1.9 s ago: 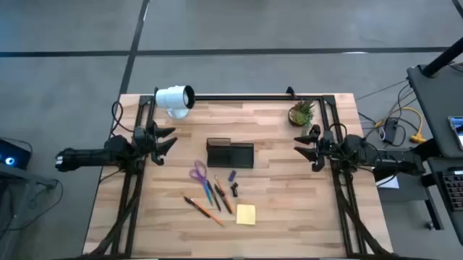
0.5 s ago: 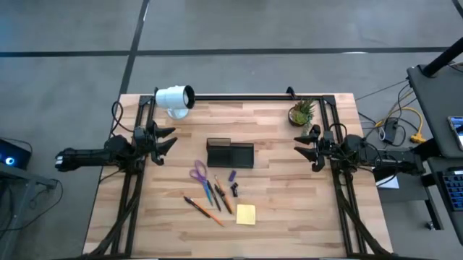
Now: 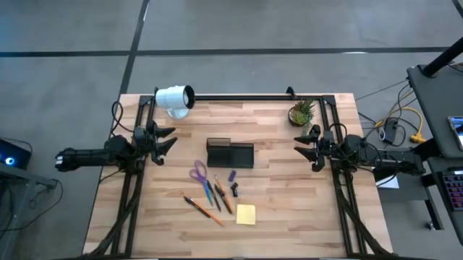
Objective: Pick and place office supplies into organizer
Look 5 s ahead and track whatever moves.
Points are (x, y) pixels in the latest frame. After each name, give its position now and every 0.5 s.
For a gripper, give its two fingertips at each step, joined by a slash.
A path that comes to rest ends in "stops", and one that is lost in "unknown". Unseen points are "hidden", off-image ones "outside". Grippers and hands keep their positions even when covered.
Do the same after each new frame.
robot's right gripper: (294, 147)/(293, 139) (294, 142)/(293, 137) (302, 120)/(301, 120) (274, 128)/(276, 126) (262, 164)/(267, 159) (244, 191)/(250, 184) (238, 197)/(244, 191) (236, 199)/(241, 190) (230, 196)/(241, 189) stops

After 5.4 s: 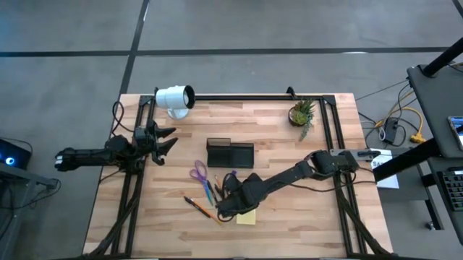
robot's right gripper: (234, 194)/(241, 188) (235, 193)/(238, 190) (236, 193)/(236, 193) (226, 184)/(227, 184) (215, 158)/(215, 158) (216, 155)/(218, 154) (223, 187)/(226, 180) (230, 189)/(229, 181) (233, 188)/(231, 181) stops

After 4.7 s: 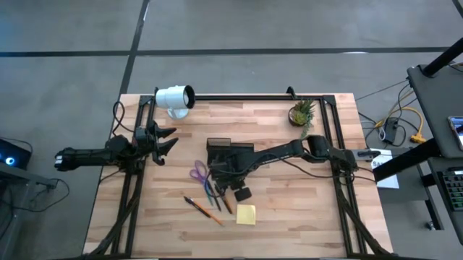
robot's right gripper: (233, 184)/(232, 182) (232, 185)/(232, 185) (224, 174)/(224, 174) (214, 162)/(214, 162) (213, 160)/(213, 159) (215, 158)/(215, 157) (214, 170)/(216, 162) (219, 191)/(223, 182) (218, 196)/(224, 189) (221, 194)/(224, 189) (219, 191)/(220, 191)

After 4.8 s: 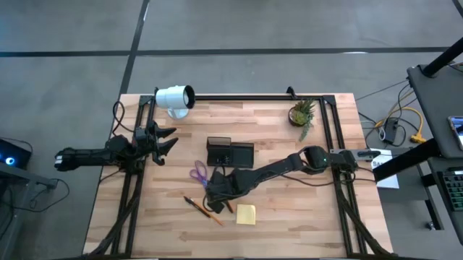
robot's right gripper: (220, 192)/(222, 191) (216, 180)/(217, 179) (212, 156)/(212, 156) (211, 156)/(212, 156) (209, 159)/(212, 156) (228, 175)/(224, 167) (233, 181)/(229, 174) (235, 181)/(230, 175) (236, 178)/(231, 172) (235, 179)/(233, 177) (231, 177)/(230, 175)

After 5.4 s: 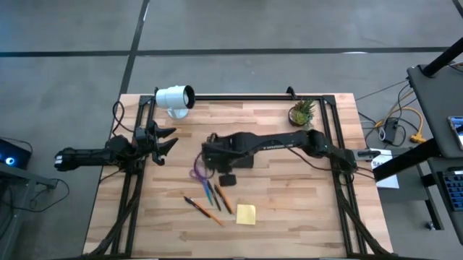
black pen: (223, 199) (223, 199) (223, 199) (223, 199) (223, 199) hidden hidden (223, 199) (206, 221) (187, 246) (187, 246)
robot's right gripper: (218, 167)/(218, 165) (215, 159)/(216, 157) (214, 157)/(216, 153) (217, 165)/(219, 158) (222, 193)/(225, 186) (218, 198)/(223, 193) (225, 216)/(227, 211) (227, 214)/(228, 211) (230, 212)/(231, 210) (226, 213)/(227, 211) (222, 216)/(223, 214)

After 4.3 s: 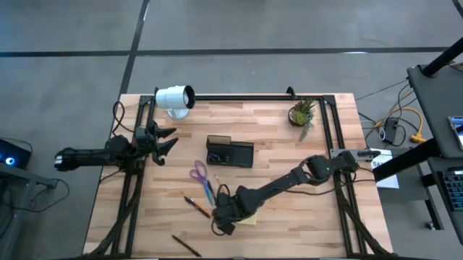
robot's left gripper: (176, 130)/(178, 138) (176, 130)/(178, 138) (166, 126)/(161, 131) (164, 126)/(159, 132) (167, 167)/(162, 175) (155, 184)/(154, 185) (170, 205)/(170, 205) (169, 228)/(169, 230) (174, 235)/(172, 240) (172, 239)/(172, 240) (174, 239)/(174, 240)
robot's right gripper: (230, 212)/(231, 210) (223, 217)/(223, 214) (222, 215)/(223, 213) (224, 213)/(225, 210) (223, 210)/(224, 208) (219, 206)/(221, 204) (214, 189)/(216, 187) (218, 197)/(220, 195) (217, 210)/(219, 207) (222, 215)/(223, 213) (222, 218)/(223, 215)

